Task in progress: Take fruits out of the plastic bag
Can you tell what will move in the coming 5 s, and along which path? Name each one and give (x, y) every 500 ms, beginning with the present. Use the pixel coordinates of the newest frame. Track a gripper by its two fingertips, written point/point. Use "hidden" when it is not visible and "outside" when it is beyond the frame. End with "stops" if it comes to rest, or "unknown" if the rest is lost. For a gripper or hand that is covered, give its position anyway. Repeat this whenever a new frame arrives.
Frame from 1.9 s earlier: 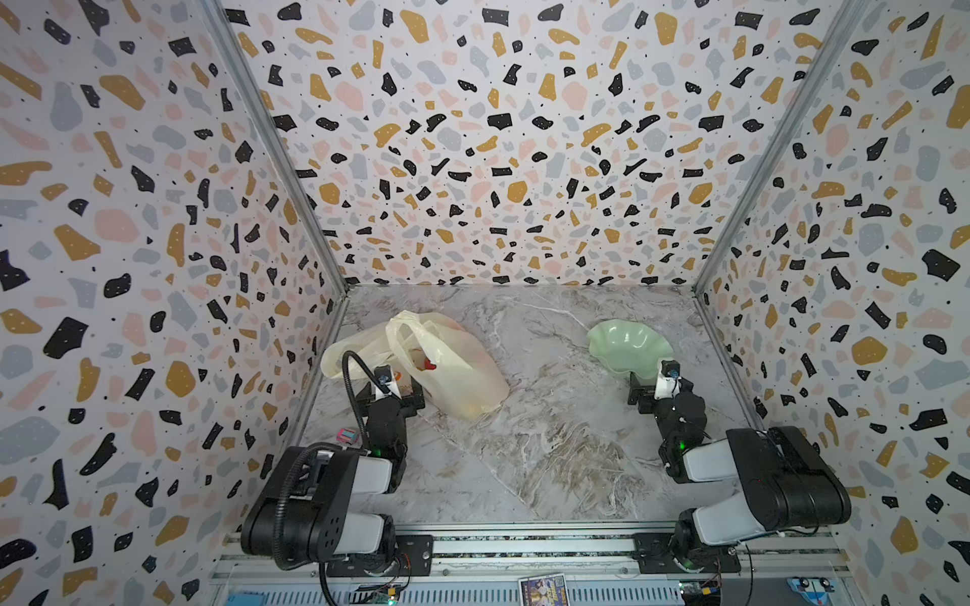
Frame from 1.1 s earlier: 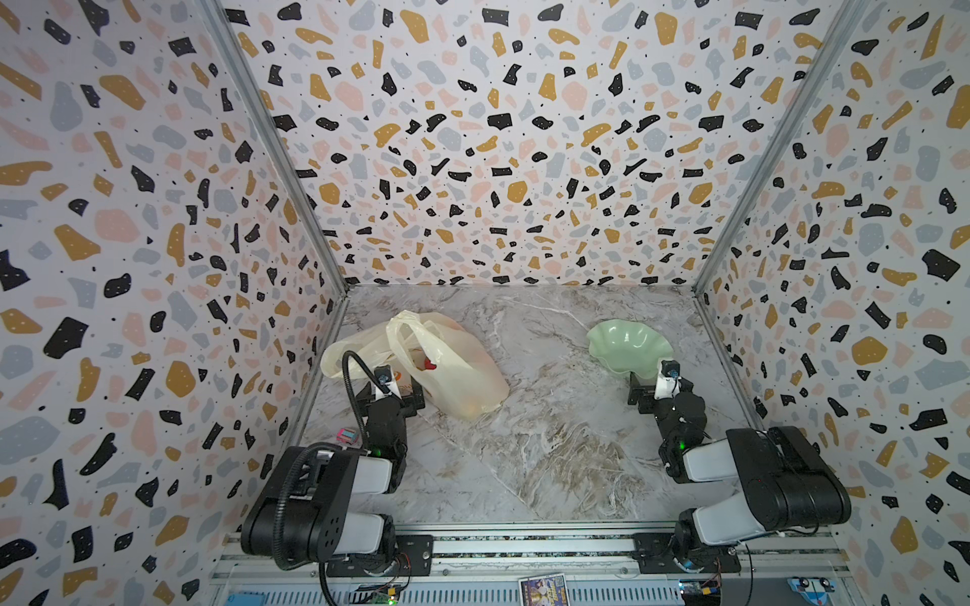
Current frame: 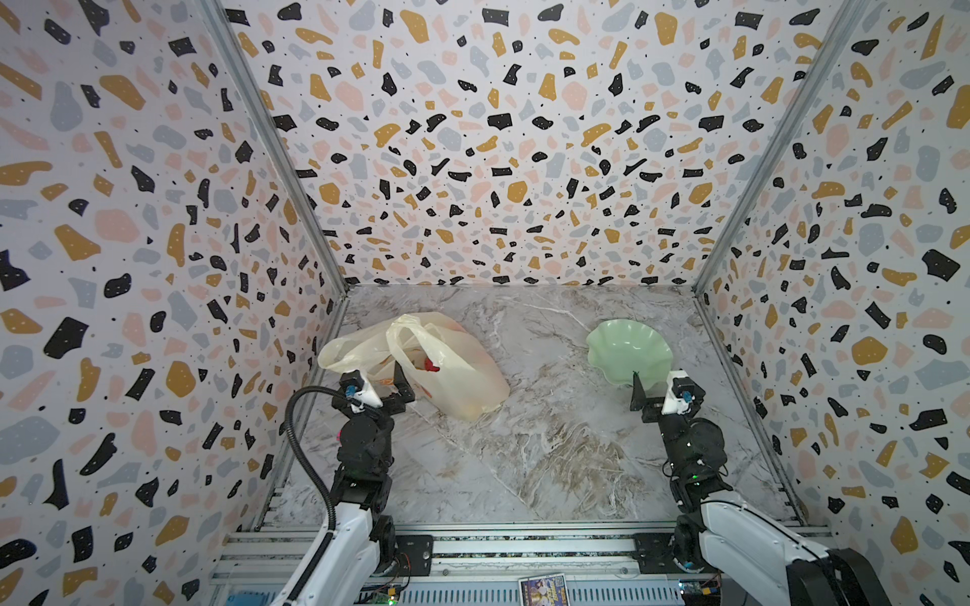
cream plastic bag: (430, 364) (430, 365) (429, 366) (427, 367) (442, 363) (456, 360) (480, 357) (473, 367) (467, 371) stops
red apple: (429, 365) (421, 373) hidden hidden hidden (450, 368) (464, 369) (466, 373) (468, 377) stops
robot's left gripper: (352, 374)/(395, 363) (295, 349)/(338, 326) (299, 322)/(336, 309) (322, 342)/(354, 331) (342, 349)/(371, 340) (392, 333)/(423, 336) (419, 342)/(449, 351) (396, 353)/(433, 360) (378, 362)/(417, 380) (410, 384)/(434, 422) (414, 388)/(435, 426)
robot's right gripper: (636, 374)/(679, 371) (581, 334)/(615, 318) (456, 378)/(475, 344) (396, 372)/(412, 338) (415, 355)/(415, 354) (498, 331)/(498, 330) (532, 327)/(534, 324) (529, 347)/(544, 320) (488, 389)/(512, 369) (485, 364)/(508, 357) (474, 351)/(490, 348)

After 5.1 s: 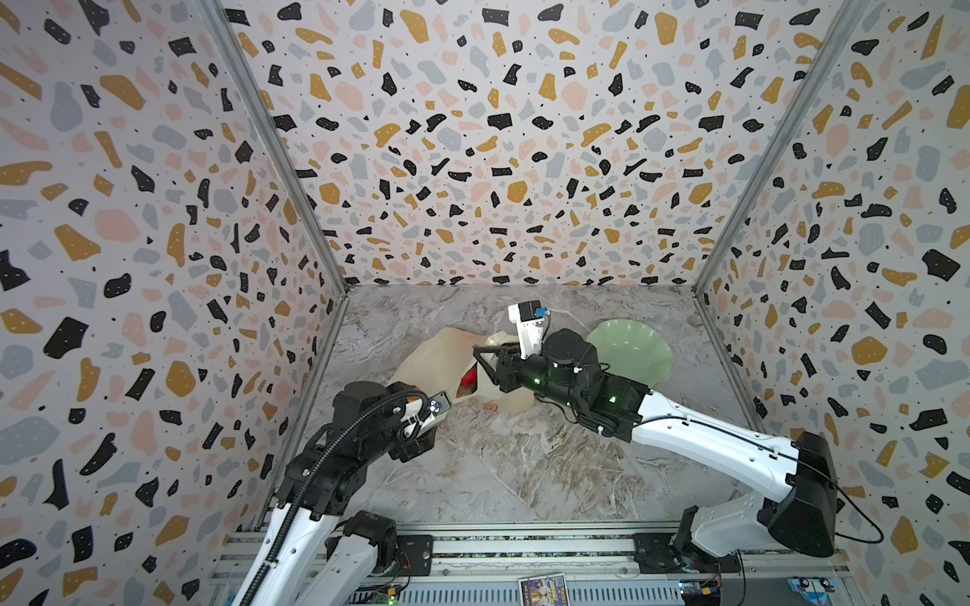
cream plastic bag: (465, 370) (467, 368) (470, 366) (481, 358) (501, 341) (499, 341) (503, 355) (507, 370) (505, 373) (500, 374) (496, 374)
red apple: (470, 380) (470, 376) (470, 371) (486, 365) (520, 356) hidden hidden (467, 394) (467, 396) hidden (473, 394)
robot's left gripper: (415, 390)/(435, 427) (422, 393)/(436, 421) (429, 396)/(438, 413) (449, 367)/(449, 367) (454, 272)/(454, 272) (444, 271)/(444, 271) (458, 352)/(465, 356) (435, 357)/(459, 370) (455, 367)/(475, 382) (456, 373)/(479, 390) (469, 384)/(469, 384)
robot's right gripper: (475, 350)/(487, 347) (491, 339)/(493, 339) (498, 334)/(500, 333) (527, 329)/(528, 328) (563, 280)/(563, 279) (560, 286)/(562, 285) (557, 350)/(578, 334) (508, 360)/(514, 353) (481, 381)/(484, 377) (455, 377)/(457, 373) (459, 369)/(464, 362)

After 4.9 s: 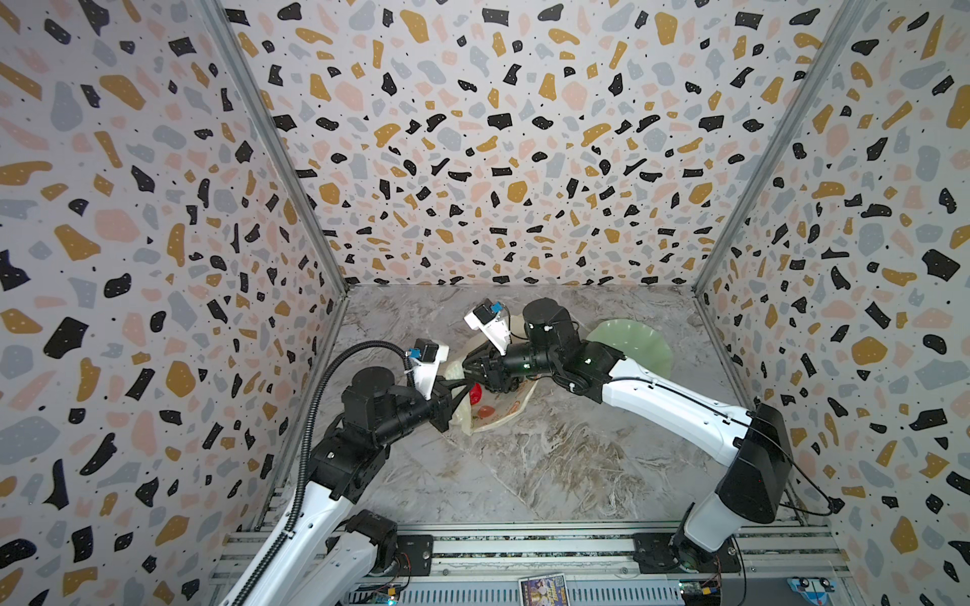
dark grape bunch: hidden (497, 371) (499, 374) (498, 374) (497, 373) (496, 371) (494, 370) (492, 370) (487, 367) (483, 357) (483, 339)
robot's left gripper: (470, 381)/(471, 382) (459, 397)/(459, 397) (459, 407)/(459, 407) (458, 409)/(458, 409) (457, 409)/(457, 409) (456, 409)/(456, 409) (456, 408)/(456, 408) (454, 407)/(454, 407) (453, 405)/(453, 405) (448, 397)/(448, 397) (451, 389)/(451, 389)
robot's right gripper: (454, 370)/(458, 364) (498, 407)/(506, 395) (522, 446)/(529, 433) (481, 388)/(491, 379) (490, 379)/(500, 373) (490, 379)/(503, 372) (488, 378)/(495, 374) (491, 376)/(492, 375) (485, 362)/(486, 361) (474, 350)/(476, 349) (479, 330)/(480, 329)

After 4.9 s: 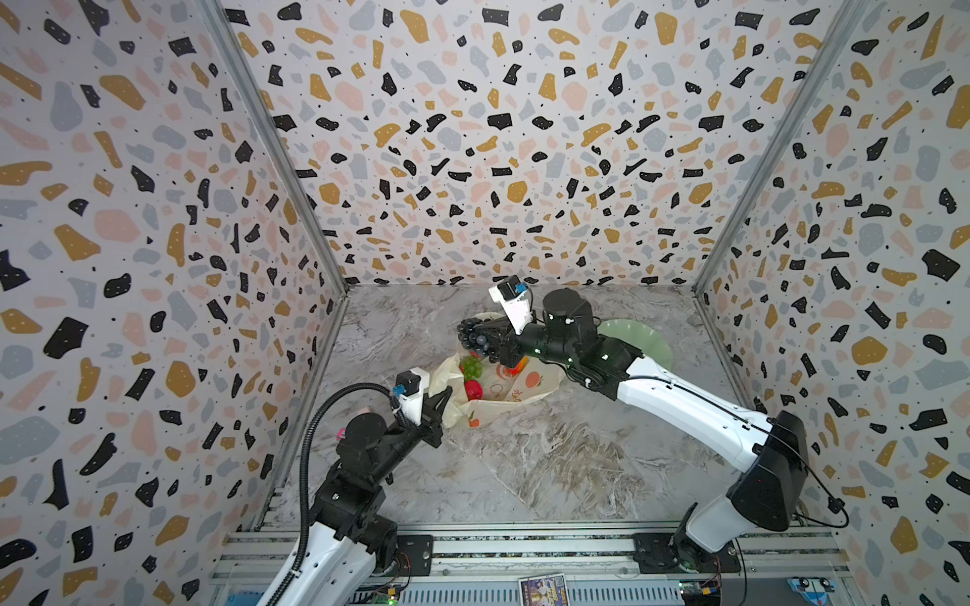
dark grape bunch: (479, 336) (500, 351) (515, 351) (548, 317) (609, 301) (636, 323) (637, 343) (633, 351) stops
robot's left gripper: (450, 389)/(450, 389) (449, 387)/(449, 387) (453, 388)/(453, 388) (461, 379)/(461, 379) (469, 372)/(469, 372) (464, 376)/(464, 376) stops
robot's right gripper: (476, 330)/(477, 329) (498, 350)/(498, 349) (509, 348)/(510, 347) (544, 299)/(546, 298) (619, 277)/(620, 276) (650, 311)/(652, 311) (644, 331)/(646, 332) (633, 344)/(641, 345) (624, 343)/(643, 346) (621, 333)/(643, 338) (614, 336)/(634, 341)

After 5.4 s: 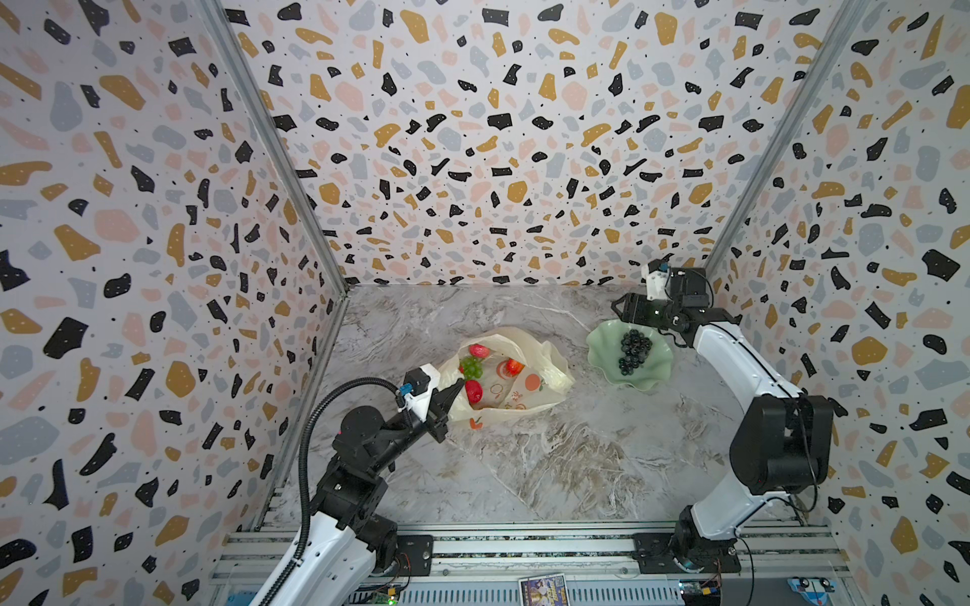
cream plastic bag: (505, 377) (501, 378) (490, 386) (490, 392) stops
robot's left gripper: (462, 382)/(462, 382) (450, 378)/(450, 378) (440, 390)/(440, 390) (434, 409)/(434, 409) (421, 421)/(421, 421) (421, 426)/(421, 426) (421, 426)/(421, 426) (421, 426)/(421, 426) (421, 426)/(421, 426) (410, 422)/(410, 422) (417, 413)/(417, 413)
robot's right gripper: (611, 305)/(631, 308) (510, 316)/(523, 298) (474, 364)/(479, 352) (479, 405)/(485, 395) (488, 438)/(493, 424) (460, 414)/(475, 393) (456, 409)/(476, 390) (450, 400)/(471, 384) (452, 400)/(467, 389) (452, 393)/(466, 380) (454, 404)/(464, 386)

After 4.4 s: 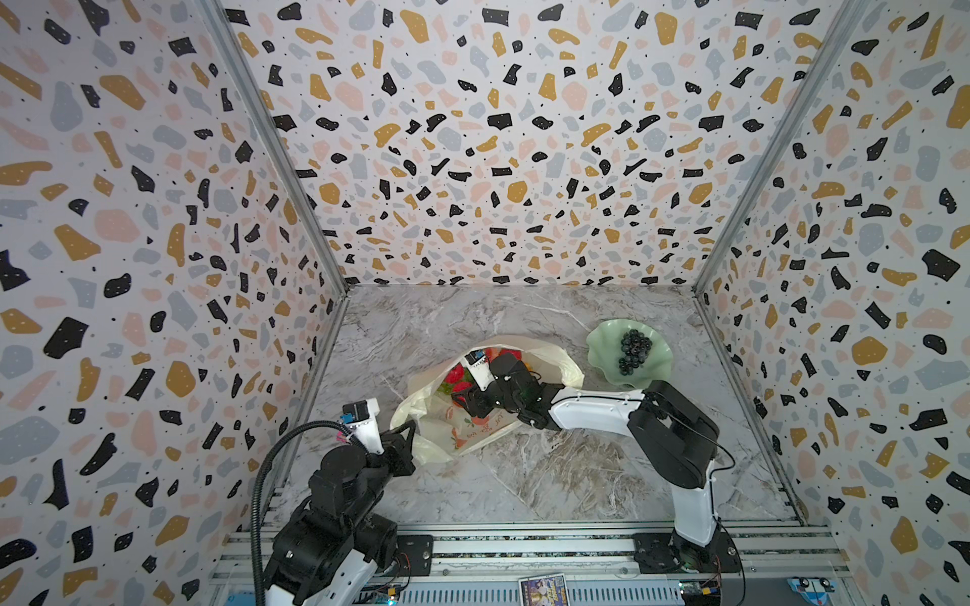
red apple: (465, 397) (463, 396) (482, 380) (530, 340) (579, 300) (597, 319) (615, 338) (612, 342) (611, 348) (607, 351) hidden
robot's left gripper: (414, 423)/(414, 423) (415, 415)/(415, 415) (420, 406)/(420, 406) (425, 400)/(425, 400) stops
robot's right gripper: (452, 397)/(467, 384) (455, 403)/(465, 386) (461, 396)/(468, 376) (491, 357)/(502, 336) (569, 299)/(587, 290) (606, 318)/(624, 317) (607, 328)/(625, 327) (605, 331)/(623, 329) (600, 331)/(626, 328) (601, 322)/(628, 319) (564, 305)/(584, 295)

